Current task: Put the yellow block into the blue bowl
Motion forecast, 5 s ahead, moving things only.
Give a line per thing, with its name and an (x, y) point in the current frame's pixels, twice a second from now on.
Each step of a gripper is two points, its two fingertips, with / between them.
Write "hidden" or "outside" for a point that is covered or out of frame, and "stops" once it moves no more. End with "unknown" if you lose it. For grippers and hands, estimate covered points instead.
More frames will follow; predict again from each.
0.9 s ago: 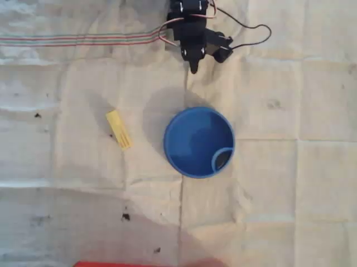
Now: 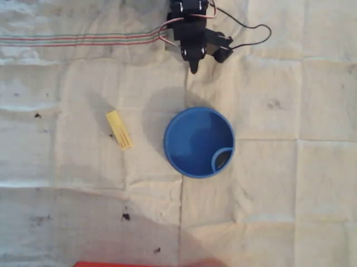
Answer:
gripper: (193, 70)/(193, 71) (194, 75)/(194, 75) (198, 80)/(198, 80) (171, 112)/(171, 112) (143, 114)/(143, 114) (121, 109)/(118, 112) (120, 116)/(109, 125) (121, 116)/(112, 126) (122, 116)/(112, 125) (119, 120)/(108, 128) (118, 121)/(107, 129)

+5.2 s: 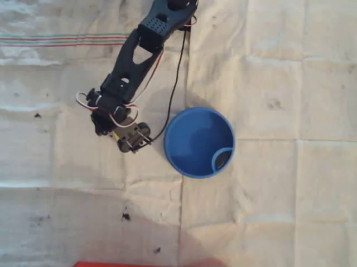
yellow block: (119, 130) (123, 129) (118, 129) (117, 130) hidden hidden hidden (191, 141) stops
gripper: (118, 121)/(107, 129) (124, 117)/(114, 125) (119, 114)/(108, 122) (116, 112)/(105, 119) (126, 115)/(123, 118) (135, 127)/(132, 130) (180, 134)/(178, 138) (187, 130)/(185, 133) (196, 133)/(193, 144) (220, 93)/(220, 93) (219, 75)/(219, 75)

